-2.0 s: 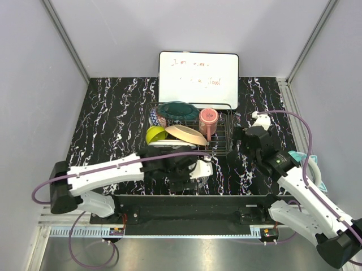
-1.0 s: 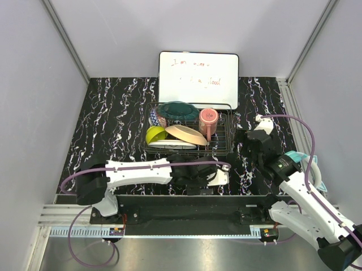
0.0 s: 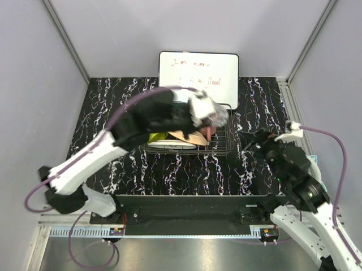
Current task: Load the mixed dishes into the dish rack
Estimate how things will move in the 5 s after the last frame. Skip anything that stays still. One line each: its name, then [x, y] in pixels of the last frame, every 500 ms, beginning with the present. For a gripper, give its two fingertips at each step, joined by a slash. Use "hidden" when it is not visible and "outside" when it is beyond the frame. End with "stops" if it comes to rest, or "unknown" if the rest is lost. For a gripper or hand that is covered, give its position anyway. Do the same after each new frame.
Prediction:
clear drinking glass: [217, 116] [216, 114] [215, 113] [214, 113] [215, 113] [217, 120] [221, 131] [220, 135] [218, 139] stops
robot's left gripper: [212, 125]/[212, 125] [208, 116]/[208, 116] [211, 120]/[211, 120] [209, 118]/[209, 118] [204, 123]/[207, 134] [182, 116]/[191, 128] [155, 103]/[166, 115] [152, 109]/[163, 121] [151, 109]/[163, 120] [151, 107]/[163, 119] [152, 106]/[163, 117]
robot's right gripper: [239, 132]/[255, 136] [217, 124]/[223, 126] [214, 122]/[216, 122] [215, 117]/[214, 117] [214, 117]/[214, 117] [218, 119]/[227, 118] [220, 128]/[234, 128] [215, 130]/[230, 127] [211, 132]/[225, 129] [210, 138]/[223, 134] [209, 143]/[227, 139]

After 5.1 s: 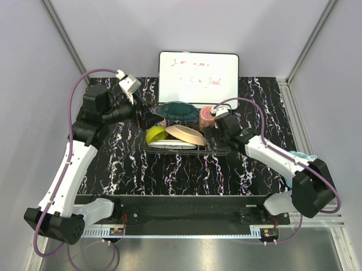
robot's right gripper: [209, 144]/[227, 139] [210, 134]/[230, 129] [205, 123]/[224, 119] [205, 119]/[222, 119] [203, 124]/[219, 124] [205, 128]/[220, 129] [207, 134]/[222, 134] [209, 141]/[223, 141] [204, 128]/[220, 127] [204, 125]/[220, 123] [204, 122]/[219, 121]

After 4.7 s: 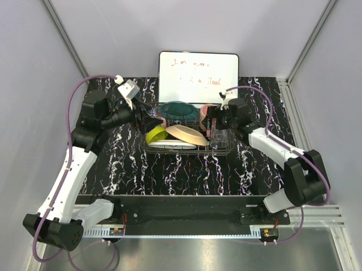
robot's left gripper: [152, 108]/[163, 120] [152, 108]/[163, 120] [152, 108]/[163, 120] [151, 107]/[162, 119] [150, 107]/[161, 119] [150, 106]/[161, 119] [150, 106]/[161, 119] [149, 112]/[159, 130] [166, 142]/[168, 163] [172, 169]/[169, 190] [179, 167]/[170, 182]
robot's right gripper: [203, 122]/[218, 121] [204, 122]/[219, 121] [206, 127]/[220, 126] [206, 121]/[221, 120] [205, 123]/[219, 122] [207, 129]/[220, 129] [208, 132]/[220, 132] [207, 134]/[219, 133] [204, 134]/[216, 133] stops

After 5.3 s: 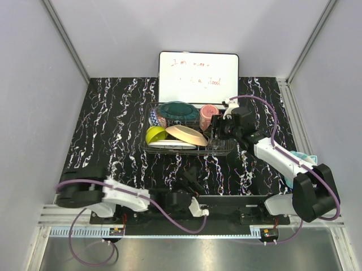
robot's left gripper: [195, 167]/[186, 179] [218, 152]/[211, 159] [214, 155]/[214, 167] [215, 162]/[211, 176] [216, 151]/[214, 165] [220, 150]/[217, 164] [214, 150]/[211, 165] [206, 143]/[206, 162] [147, 82]/[165, 100] [126, 81]/[148, 96] [118, 82]/[141, 95]
robot's right gripper: [204, 134]/[216, 133] [204, 134]/[215, 133] [204, 134]/[215, 133] [204, 134]/[215, 133] [206, 137]/[217, 137] [202, 150]/[213, 150] [205, 149]/[218, 149] [205, 140]/[219, 140] [208, 147]/[219, 145] [203, 150]/[214, 142] [205, 145]/[214, 138]

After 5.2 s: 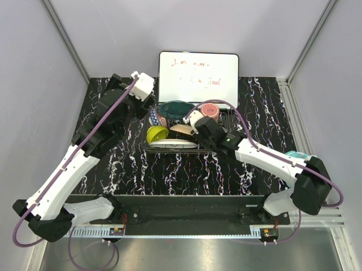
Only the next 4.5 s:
beige plate: [190, 133] hidden hidden hidden [173, 123] [171, 122] hidden hidden hidden [169, 123]
white plate: [173, 144] [171, 141] [168, 138] stops
blue and red patterned bowl: [157, 118] [156, 116] [154, 113] [154, 113] [154, 113] hidden hidden hidden [156, 111] [156, 111]
robot's left gripper: [117, 86]/[140, 99] [117, 88]/[140, 101] [115, 94]/[137, 106] [114, 107]/[133, 112] [124, 108]/[140, 112] [124, 108]/[140, 111] [124, 110]/[140, 113] [124, 110]/[140, 113] [124, 109]/[141, 113] [102, 109]/[126, 113]
robot's right gripper: [204, 139]/[209, 135] [204, 132]/[206, 129] [194, 130]/[196, 128] [188, 125]/[189, 123] [182, 116]/[183, 114] [176, 114]/[177, 112] [167, 124]/[173, 113] [169, 123]/[181, 108] [176, 116]/[191, 101] [209, 122]/[232, 115]

